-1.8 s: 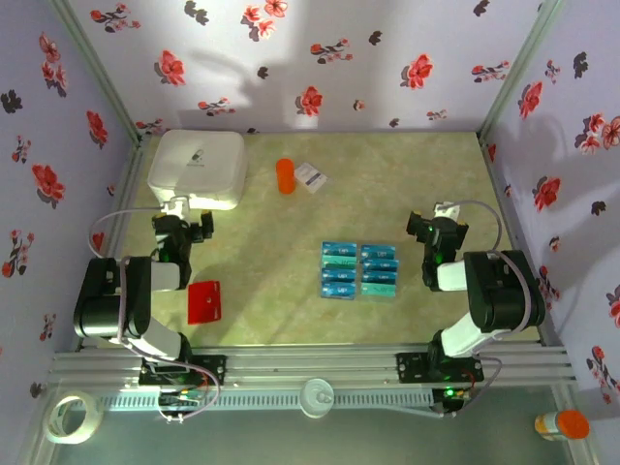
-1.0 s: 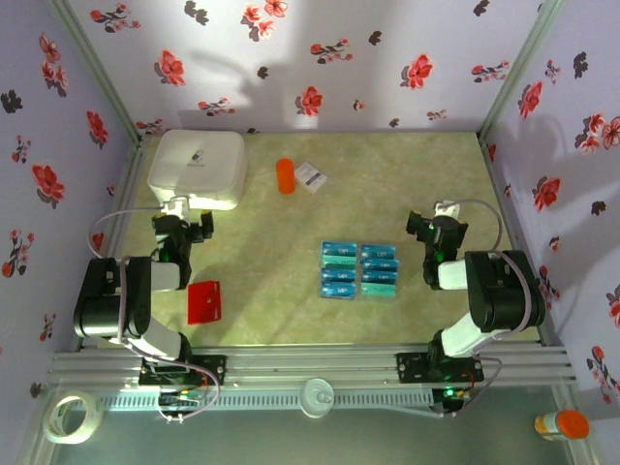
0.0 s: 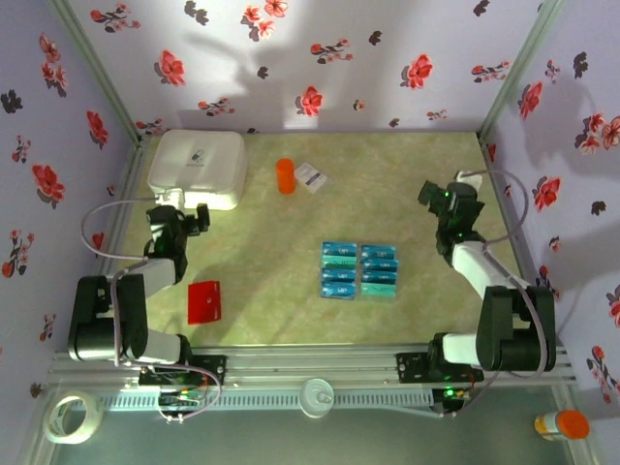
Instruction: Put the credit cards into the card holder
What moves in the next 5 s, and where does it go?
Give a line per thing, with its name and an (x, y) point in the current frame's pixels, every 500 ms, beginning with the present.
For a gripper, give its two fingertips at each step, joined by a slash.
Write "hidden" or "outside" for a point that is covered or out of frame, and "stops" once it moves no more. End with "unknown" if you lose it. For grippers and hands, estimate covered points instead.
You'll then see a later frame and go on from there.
clear stand with blue and green cards: (358, 270) (358, 270) (358, 270) (358, 269) (356, 259) (354, 239) (356, 221) (356, 215) stops
robot's left gripper: (164, 209)/(198, 205) (169, 186)/(205, 179) (197, 194)/(233, 191) (199, 197)/(235, 193) (199, 197)/(236, 194) (201, 198)/(237, 195) (203, 199)/(239, 197) (202, 204)/(238, 201) (175, 204)/(211, 195) (158, 204)/(194, 193) (159, 210)/(195, 199)
robot's right gripper: (434, 186)/(467, 200) (369, 212)/(396, 216) (331, 306)/(356, 299) (327, 308)/(353, 303) (329, 291)/(357, 288) (322, 266)/(348, 267) (326, 242)/(352, 246) (317, 240)/(339, 242) (253, 263)/(269, 263) (221, 288)/(234, 288) (218, 296)/(230, 297)

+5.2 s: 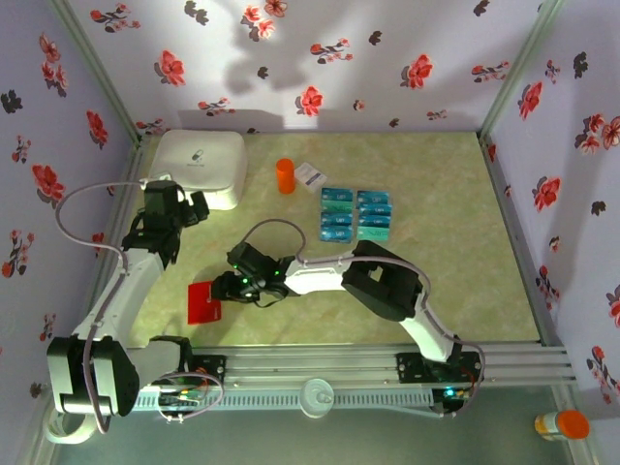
red card holder: (204, 301) (203, 302) (202, 302) (222, 281) (276, 227) (307, 195) (306, 196) (305, 199) (303, 204) (298, 207) (297, 214)
robot's left gripper: (159, 211)/(195, 199) (159, 210)/(195, 198) (159, 210)/(195, 199) (170, 207)/(205, 196) (220, 199)/(244, 184) (276, 178)/(290, 164) (295, 175)/(303, 164) (302, 176)/(303, 174) (300, 181)/(300, 180) (292, 183)/(292, 183) (291, 189)/(292, 189)
robot's right gripper: (214, 296)/(226, 297) (209, 296)/(219, 297) (211, 298)/(215, 299) (238, 278)/(238, 278) (310, 200)/(310, 200) (324, 195)/(324, 195) (322, 192)/(322, 193) (323, 196)/(323, 196) (329, 202)/(338, 210) (302, 207)/(321, 208) (312, 218)/(329, 217)

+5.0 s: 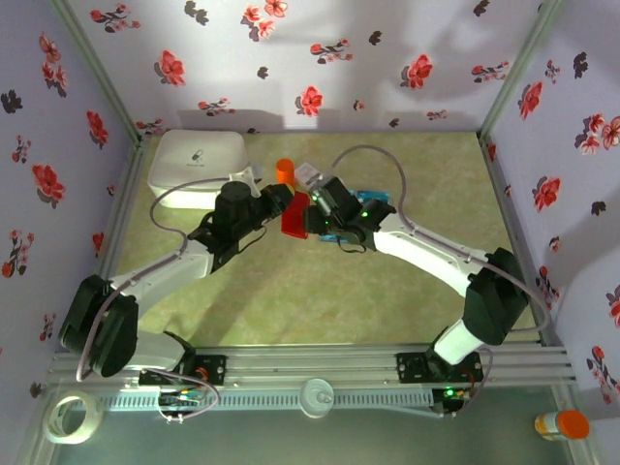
red card holder: (297, 214) (299, 202) (300, 193) (302, 187) (303, 181) stops
robot's left gripper: (290, 189)/(292, 189) (290, 181)/(291, 180) (294, 166)/(294, 166) (294, 159)/(294, 158) stops
robot's right gripper: (311, 218)/(328, 217) (351, 216)/(371, 221) (320, 190)/(336, 200) (326, 183)/(333, 191) (319, 180)/(324, 187) (316, 177)/(318, 184) (320, 181)/(321, 188) (320, 180)/(322, 187) (316, 180)/(317, 186) (314, 181)/(314, 185) (314, 181)/(314, 182)

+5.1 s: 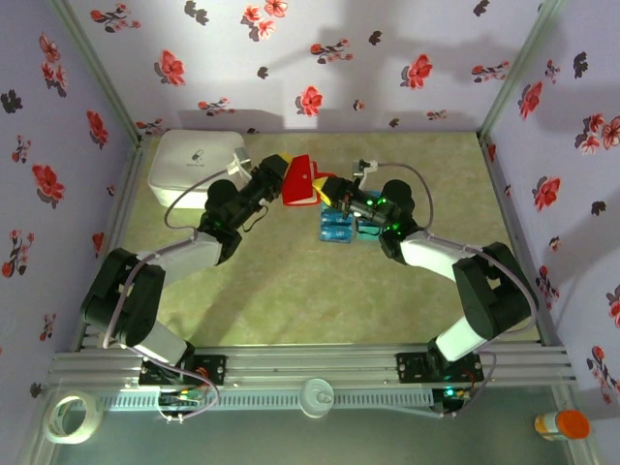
red card holder: (301, 180) (309, 204) (317, 226) (321, 236) (315, 259) (315, 266) (316, 271) stops
robot's left gripper: (291, 163)/(291, 156) (274, 187)/(285, 171) (292, 177)/(327, 181) (284, 209)/(318, 223) (262, 238)/(294, 254) (259, 251)/(290, 266) (258, 256)/(288, 269) (257, 256)/(288, 269) (256, 256)/(287, 269) (260, 250)/(293, 259) (310, 233)/(342, 233)
robot's right gripper: (315, 184)/(315, 184) (323, 207)/(323, 207) (329, 227)/(329, 227) (332, 234)/(333, 234) (337, 255)/(337, 255) (338, 267)/(338, 267) (341, 260)/(353, 267) (338, 258)/(345, 261) (356, 267)/(360, 269) stops

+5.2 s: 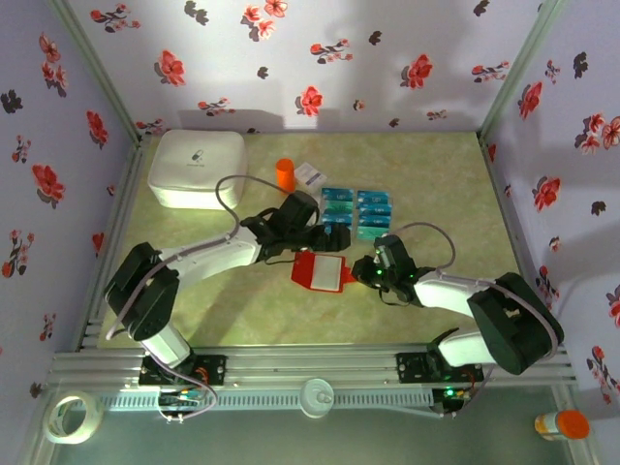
robot's left gripper: (317, 242)/(347, 239) (298, 261)/(327, 258) (293, 263)/(322, 264) (294, 262)/(323, 267) (287, 263)/(317, 273) stops
robot's right gripper: (354, 269)/(357, 271) (354, 270)/(355, 271) (353, 269)/(354, 270) (353, 269)/(354, 270) (352, 270)/(353, 270) (339, 256)/(340, 256) (334, 262)/(334, 262) (329, 260)/(329, 260) (327, 260)/(327, 260) (327, 252)/(327, 252) (324, 258)/(324, 259)

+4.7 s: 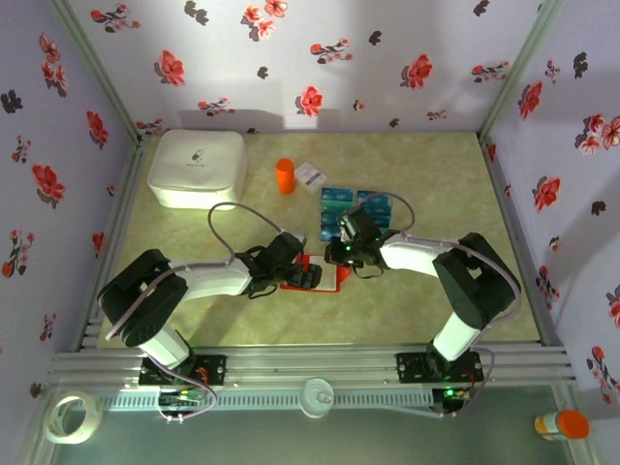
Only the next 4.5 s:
robot's left gripper: (285, 265)/(316, 273) (285, 265)/(315, 273) (286, 266)/(313, 272) (290, 266)/(310, 271) (290, 266)/(310, 271) (288, 266)/(313, 272) (271, 254)/(301, 257) (252, 258)/(283, 257) stops
robot's right gripper: (327, 257)/(328, 257) (320, 259)/(320, 259) (318, 258)/(318, 259) (312, 255)/(321, 258) (314, 250)/(327, 255) (307, 251)/(318, 258) (296, 246)/(308, 253) (286, 252)/(298, 259) (290, 254)/(295, 257) (296, 263)/(297, 264)

